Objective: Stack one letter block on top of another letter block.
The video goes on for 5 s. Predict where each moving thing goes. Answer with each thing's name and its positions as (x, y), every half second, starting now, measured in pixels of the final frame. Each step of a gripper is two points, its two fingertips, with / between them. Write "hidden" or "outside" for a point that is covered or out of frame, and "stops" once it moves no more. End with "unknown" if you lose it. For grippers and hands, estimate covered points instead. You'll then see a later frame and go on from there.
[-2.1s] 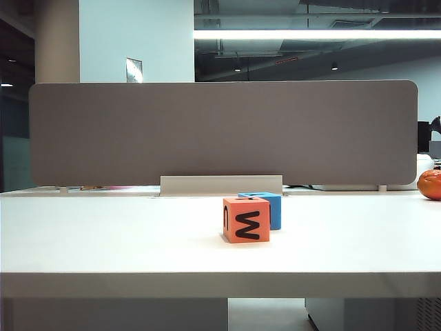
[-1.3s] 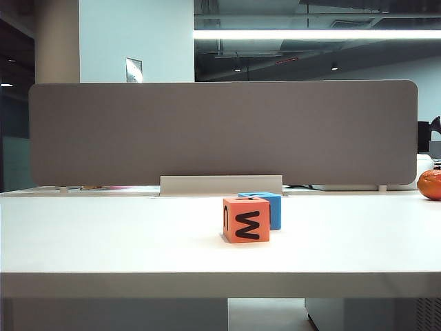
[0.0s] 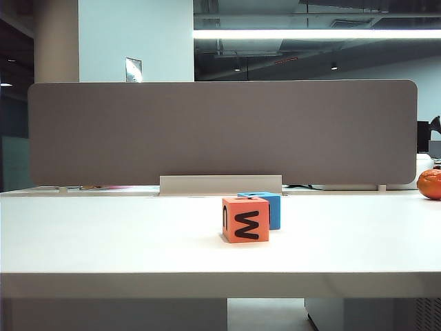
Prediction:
orange letter block: (246, 219) (246, 219) (246, 219) (246, 219) (246, 219) (246, 219) (246, 215) (246, 210) (248, 193) (250, 148) (255, 137)
robot's left gripper: outside outside (21, 34)/(23, 33) (104, 92)/(106, 90) (180, 147)/(197, 139) (218, 169)/(250, 162) (233, 202)/(263, 215) (235, 205)/(265, 218) (235, 207)/(256, 214) (240, 140)/(263, 138) (244, 140)/(269, 130)

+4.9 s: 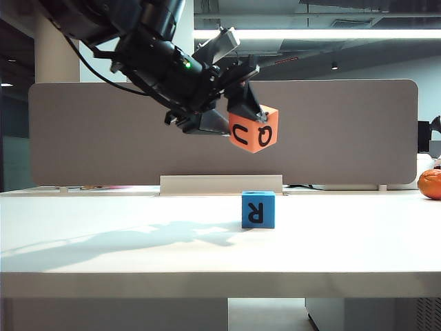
orange letter block: (254, 128) (259, 162) (256, 172) (256, 172) (257, 171) (257, 172) (256, 175) stops
robot's left gripper: (240, 132)/(265, 121) (247, 164)/(272, 156) (242, 177)/(269, 167) (243, 176)/(269, 165) (242, 175)/(272, 164) (239, 177)/(279, 161) (235, 184)/(281, 166) (208, 160)/(248, 139) (155, 95)/(157, 95) (108, 71)/(110, 70) (51, 44)/(53, 43)

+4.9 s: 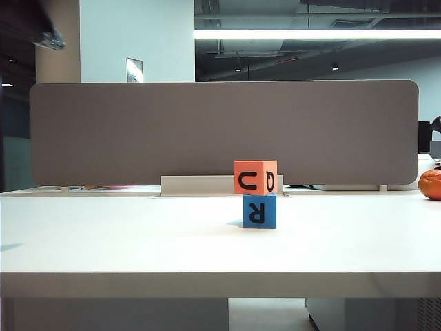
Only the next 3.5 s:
robot's left gripper: (59, 48)/(61, 47) (13, 38)/(15, 37) outside outside outside outside outside outside

